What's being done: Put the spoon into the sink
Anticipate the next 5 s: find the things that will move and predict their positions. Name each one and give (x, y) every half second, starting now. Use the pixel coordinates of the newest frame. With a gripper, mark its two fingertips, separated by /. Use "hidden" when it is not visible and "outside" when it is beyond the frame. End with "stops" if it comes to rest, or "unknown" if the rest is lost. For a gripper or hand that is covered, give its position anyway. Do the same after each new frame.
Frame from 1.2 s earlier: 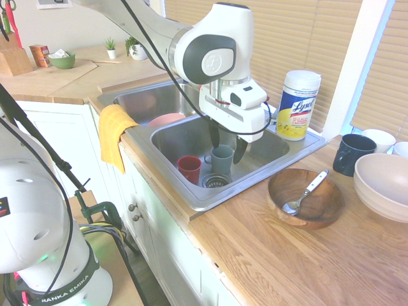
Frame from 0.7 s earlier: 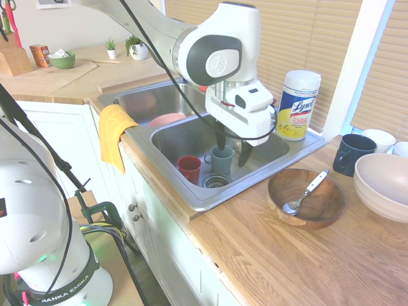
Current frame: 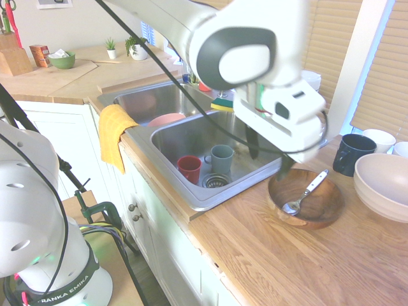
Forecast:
white-handled metal spoon: (305, 193) (305, 193) (305, 193) (305, 193) (306, 192) (307, 192) (308, 192) (285, 163) (257, 131) (222, 127) (218, 150)
gripper: (281, 176)/(258, 157) (315, 193)/(288, 173) (327, 198)/(298, 180) (330, 199)/(301, 180) (325, 197)/(304, 183) (318, 197)/(308, 190) (317, 194)/(316, 193) (322, 169)/(321, 168) (274, 128)/(273, 128) (232, 122)/(232, 122) (229, 152)/(228, 151)

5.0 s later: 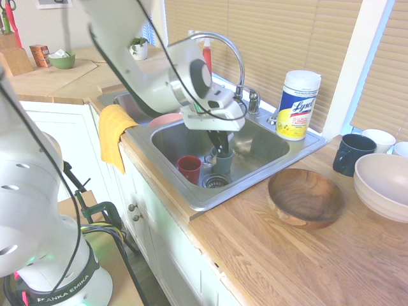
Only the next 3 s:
white-handled metal spoon: (218, 150) (230, 167) (231, 170) (233, 175) (234, 180) (235, 181) (236, 183)
gripper: (229, 152)/(228, 151) (235, 166)/(234, 166) (240, 170)/(239, 170) (242, 176)/(241, 176) (240, 184)/(239, 184) stops

